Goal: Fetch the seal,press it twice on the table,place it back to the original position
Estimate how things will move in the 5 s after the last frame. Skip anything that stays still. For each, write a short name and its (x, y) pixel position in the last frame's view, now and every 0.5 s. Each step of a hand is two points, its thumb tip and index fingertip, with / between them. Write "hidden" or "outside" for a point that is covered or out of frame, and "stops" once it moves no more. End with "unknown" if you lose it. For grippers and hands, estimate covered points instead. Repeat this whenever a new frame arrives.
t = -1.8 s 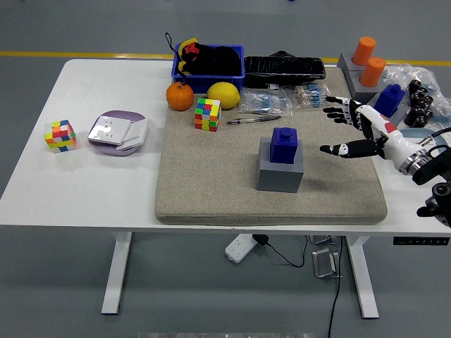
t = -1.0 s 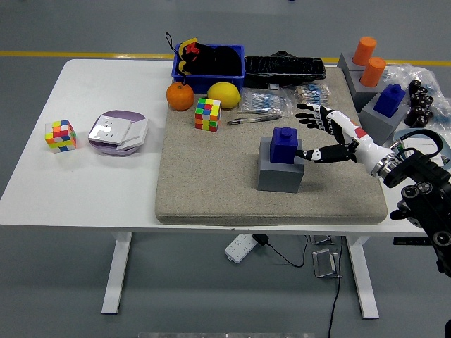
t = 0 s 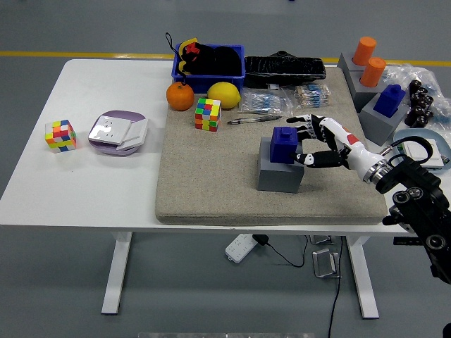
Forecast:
blue block seal: (284, 146) (284, 145) (285, 141) (321, 128) (345, 135) (347, 160) (348, 141) (323, 127) (293, 129) (288, 134) (287, 137)
black and white robot hand: (291, 156)/(287, 120) (291, 154)/(287, 122) (292, 149)/(288, 120) (329, 138)/(327, 107) (351, 146)/(352, 115) (353, 169)/(354, 142) (354, 152)/(358, 123) (330, 139)/(331, 108) (301, 140)/(297, 110) (295, 144)/(291, 115) (294, 147)/(290, 119)

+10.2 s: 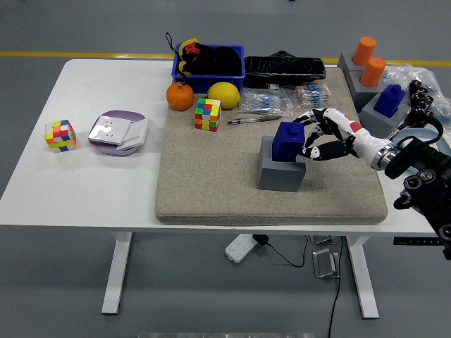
black and white robot hand: (298, 151)/(291, 123) (297, 155)/(290, 127) (297, 157)/(290, 129) (294, 158)/(287, 130) (293, 158)/(285, 130) (292, 159)/(285, 126) (293, 162)/(288, 121) (289, 158)/(289, 114) (310, 151)/(314, 107) (378, 153)/(391, 111) (430, 146)/(443, 107)

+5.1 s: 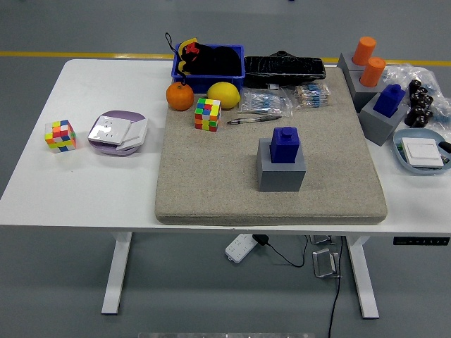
black and white robot hand: (439, 144)/(450, 106) (449, 139)/(450, 101) (445, 140)/(450, 101) (445, 137)/(450, 99) (447, 137)/(450, 99) (448, 137)/(450, 99) outside outside (449, 137)/(450, 99) stops

